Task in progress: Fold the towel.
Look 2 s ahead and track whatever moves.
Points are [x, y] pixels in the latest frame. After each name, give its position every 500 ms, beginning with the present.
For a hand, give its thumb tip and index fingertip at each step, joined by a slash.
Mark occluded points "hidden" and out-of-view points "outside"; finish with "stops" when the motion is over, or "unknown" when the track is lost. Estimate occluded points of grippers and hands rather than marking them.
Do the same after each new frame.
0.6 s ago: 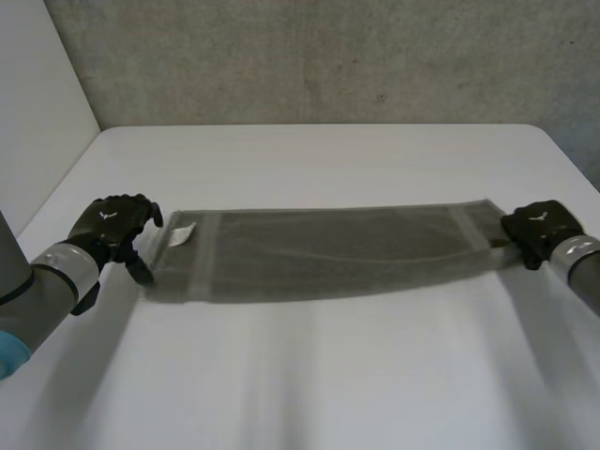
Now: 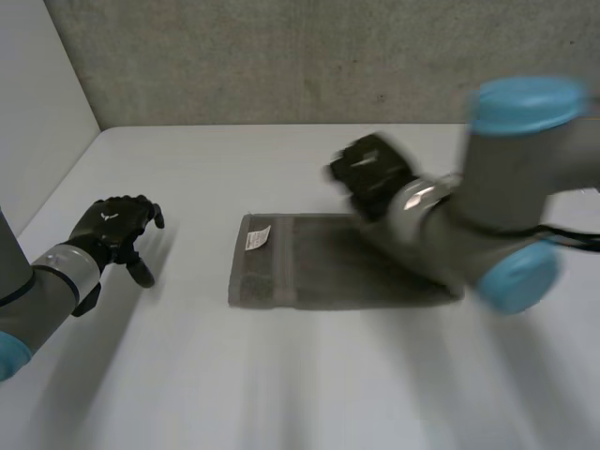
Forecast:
gray towel: [349, 257] [329, 263] [327, 263] [315, 265] [295, 270]
left hand: [149, 283]/[160, 226] [157, 288]/[170, 230] [168, 292]/[182, 234] [193, 282]/[207, 223] [231, 264]/[242, 203]
right hand: [352, 199]/[331, 175] [329, 274]/[301, 241] [410, 280]/[388, 245] [397, 286]/[376, 245] [355, 291]/[322, 234]

